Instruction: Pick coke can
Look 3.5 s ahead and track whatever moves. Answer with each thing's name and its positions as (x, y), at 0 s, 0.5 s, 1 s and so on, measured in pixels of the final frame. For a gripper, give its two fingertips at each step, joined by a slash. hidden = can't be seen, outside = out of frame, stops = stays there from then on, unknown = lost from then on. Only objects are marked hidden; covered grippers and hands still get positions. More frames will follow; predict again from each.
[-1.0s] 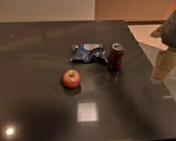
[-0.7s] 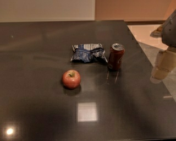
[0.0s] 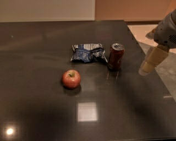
red coke can: (116, 57) (116, 57) (116, 57) (116, 57) (116, 57) (116, 55) (115, 52) (115, 45)
robot gripper: (142, 73)/(147, 36) (131, 70)/(138, 37) (123, 67)/(130, 40) (117, 66)/(123, 43) (112, 64)/(116, 46) (111, 58)/(113, 49) (112, 54)/(114, 45) (112, 47)/(113, 36)

